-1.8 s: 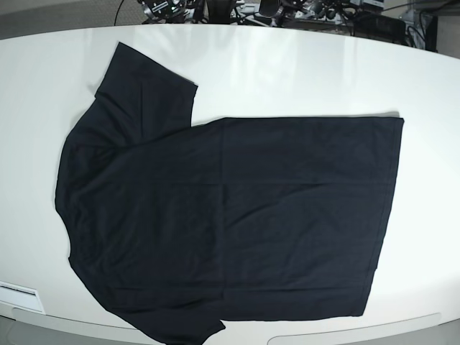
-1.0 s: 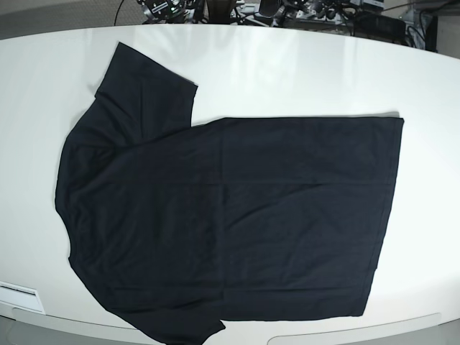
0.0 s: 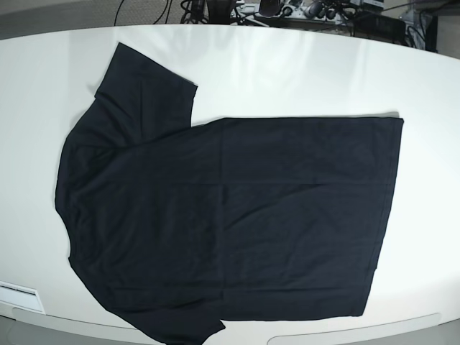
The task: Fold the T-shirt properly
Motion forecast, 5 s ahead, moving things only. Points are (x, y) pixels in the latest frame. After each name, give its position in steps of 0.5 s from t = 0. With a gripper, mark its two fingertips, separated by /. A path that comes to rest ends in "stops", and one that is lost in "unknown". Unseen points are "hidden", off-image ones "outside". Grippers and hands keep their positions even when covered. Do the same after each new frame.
black T-shirt: (213, 208) (213, 208) (213, 208) (213, 208) (212, 208) (211, 208) (211, 210) (211, 212) (200, 171) (195, 151) (191, 160)
robot's left gripper: outside outside (350, 30)/(349, 30) (354, 82)/(354, 82) (382, 112)/(379, 86) (368, 116)/(369, 112) (367, 118)/(367, 117) (366, 118)/(366, 117) (362, 83)/(362, 82) (372, 67)/(373, 65) (370, 110)/(371, 109)
robot's right gripper: outside outside (100, 1)/(99, 1) (124, 54)/(122, 54) (145, 56)/(144, 57) (139, 59)/(137, 60) (147, 60)/(125, 76) (123, 86)/(121, 88) (103, 57)/(101, 59) (93, 11)/(90, 13) (72, 60)/(70, 61)

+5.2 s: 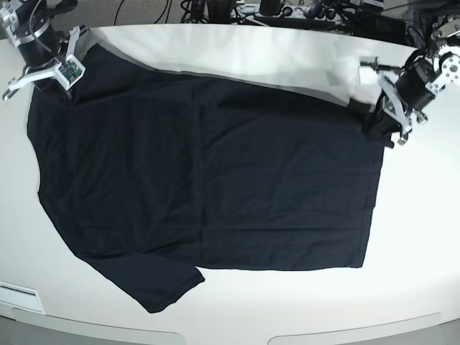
black T-shirt: (190, 172) (193, 180) (193, 185) (192, 188) (191, 188) (192, 189) (193, 189) (195, 180) (195, 152) (195, 130) (195, 122)
robot's left gripper: (361, 126)/(361, 124) (353, 148)/(352, 146) (349, 152)/(349, 150) (354, 153)/(353, 152) (361, 171)/(355, 166) (383, 184)/(383, 184) (344, 183)/(343, 182) (324, 158)/(324, 157) (338, 122)/(338, 122) (342, 91)/(341, 90) (343, 95)/(343, 94)
robot's right gripper: (74, 98)/(71, 100) (78, 145)/(76, 147) (90, 169)/(88, 171) (80, 182)/(78, 183) (60, 194)/(37, 202) (61, 186)/(60, 186) (87, 174)/(86, 175) (89, 139)/(88, 140) (86, 91)/(85, 91) (78, 69)/(77, 69) (69, 75)/(68, 76)

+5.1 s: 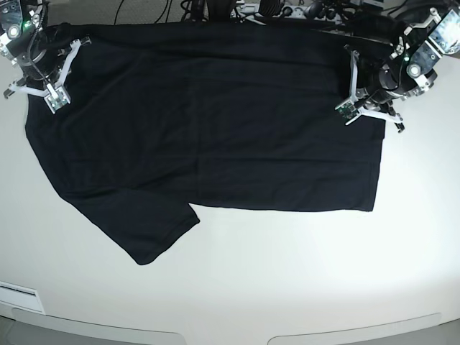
black T-shirt: (195, 121) (195, 121) (195, 121) (195, 121) (195, 121) (195, 121) (196, 121) (198, 119) (201, 115) (205, 109) (204, 103)
robot's left gripper: (345, 98)/(345, 98) (408, 210)/(408, 210) (431, 213)/(420, 219) (368, 204)/(357, 210) (353, 199)/(352, 200) (354, 198)/(353, 199) (354, 198)/(353, 198) (353, 204)/(352, 204) (354, 207)/(353, 207) (366, 202)/(365, 202) (357, 193)/(356, 193)
robot's right gripper: (71, 85)/(66, 88) (65, 111)/(60, 114) (65, 111)/(59, 114) (65, 113)/(60, 116) (70, 165)/(47, 174) (64, 219)/(52, 212) (106, 225)/(98, 217) (116, 218)/(115, 218) (105, 185)/(103, 186) (89, 174)/(87, 176) (89, 165)/(88, 166)

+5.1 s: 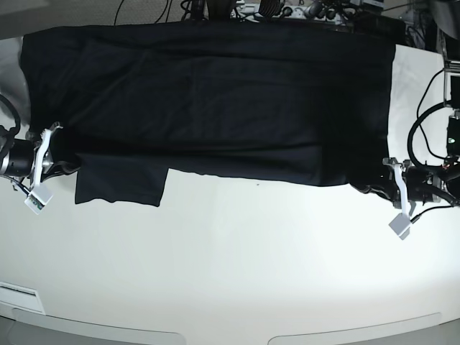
black T-shirt: (204, 101) (203, 94) (203, 88) (199, 84) (198, 83) stops
robot's left gripper: (351, 186)/(351, 185) (371, 170)/(370, 169) (378, 154)/(377, 153) (381, 142)/(380, 140) (372, 108)/(371, 106) (371, 92)/(364, 73) (373, 94)/(364, 75) stops
robot's right gripper: (85, 166)/(84, 167) (82, 148)/(81, 149) (77, 136)/(76, 137) (78, 136)/(77, 137) (78, 136)/(77, 138) (80, 124)/(79, 126) (96, 128)/(84, 145) (101, 145)/(84, 158) (89, 157)/(70, 168) (92, 153)/(80, 160) (99, 151)/(97, 153)

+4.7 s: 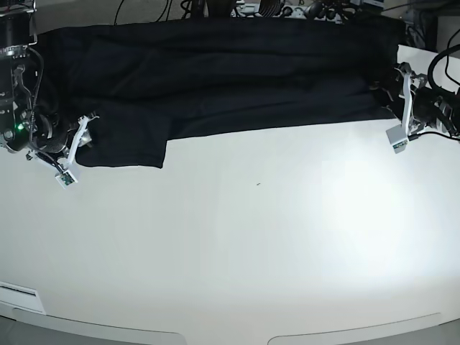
black T-shirt: (199, 80) (201, 80) (202, 79) (203, 78) (204, 78) (203, 78) (203, 78) (203, 82) (201, 103) (199, 123) (201, 125)
robot's left gripper: (371, 96)/(362, 77) (371, 96)/(362, 77) (368, 102)/(358, 83) (370, 117)/(360, 97) (371, 126)/(362, 106) (374, 129)/(370, 120) (346, 87)/(346, 86) (348, 46)/(348, 46) (333, 40)/(333, 39) (339, 114)/(339, 114) (342, 112)/(342, 112)
robot's right gripper: (100, 143)/(82, 153) (100, 154)/(98, 155) (114, 141)/(113, 142) (106, 96)/(105, 97) (98, 72)/(98, 74) (108, 68)/(100, 87) (106, 92)/(105, 93) (91, 106)/(90, 107) (101, 102)/(100, 102) (100, 107)/(99, 108) (92, 130)/(91, 131)

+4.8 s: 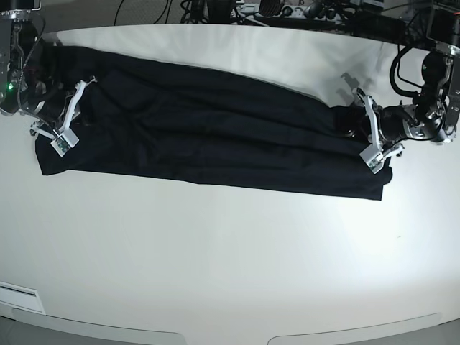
black T-shirt: (197, 128) (206, 122) (215, 116) (216, 116) (216, 116) (216, 116) (215, 114) (213, 109) (205, 108) (188, 111) (174, 111)
robot's left gripper: (334, 116)/(334, 116) (354, 95)/(353, 95) (395, 156)/(394, 156) (433, 131)/(422, 136) (403, 133)/(390, 134) (376, 131)/(369, 133) (373, 130)/(371, 130) (371, 123)/(369, 123) (361, 131)/(360, 130) (305, 138)/(303, 135) (273, 150)/(271, 149)
robot's right gripper: (96, 120)/(95, 121) (89, 142)/(88, 143) (85, 147)/(84, 148) (56, 158)/(55, 159) (55, 158)/(54, 158) (55, 157)/(54, 157) (59, 154)/(58, 155) (71, 130)/(70, 130) stops

